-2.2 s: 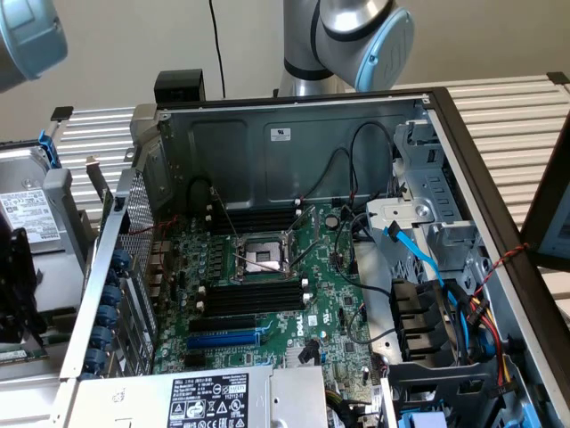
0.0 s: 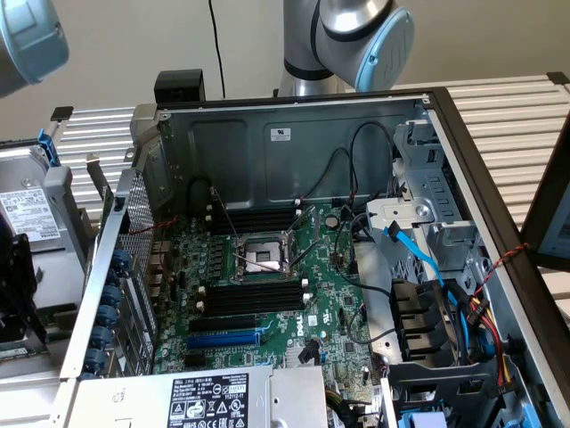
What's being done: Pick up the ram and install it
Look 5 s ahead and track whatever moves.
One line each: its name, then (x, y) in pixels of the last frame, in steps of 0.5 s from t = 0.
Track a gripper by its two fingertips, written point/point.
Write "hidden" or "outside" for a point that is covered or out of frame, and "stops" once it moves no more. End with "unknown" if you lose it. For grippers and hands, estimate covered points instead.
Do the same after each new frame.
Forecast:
green RAM stick: (17, 350) (13, 337) (7, 324) (3, 310) (1, 293) (0, 279) (0, 268) (0, 257) hidden hidden hidden
black robot gripper: (37, 352)/(41, 347) (31, 339)/(35, 334) (24, 324)/(28, 319) (16, 310)/(19, 305) (6, 293)/(9, 288) outside outside outside outside outside outside

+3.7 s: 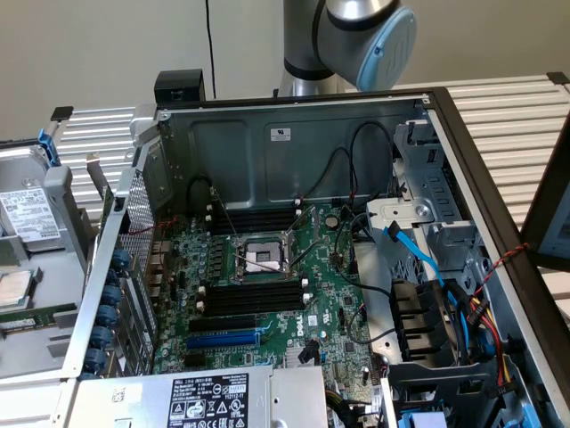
green RAM stick: (0, 253) hidden hidden hidden hidden (0, 214) (0, 207) (5, 201) (22, 195) (45, 191) (68, 189)
black robot gripper: outside outside outside outside outside outside outside (24, 200)/(26, 194) (46, 193)/(49, 188) (69, 189)/(72, 184) (94, 187)/(96, 182)

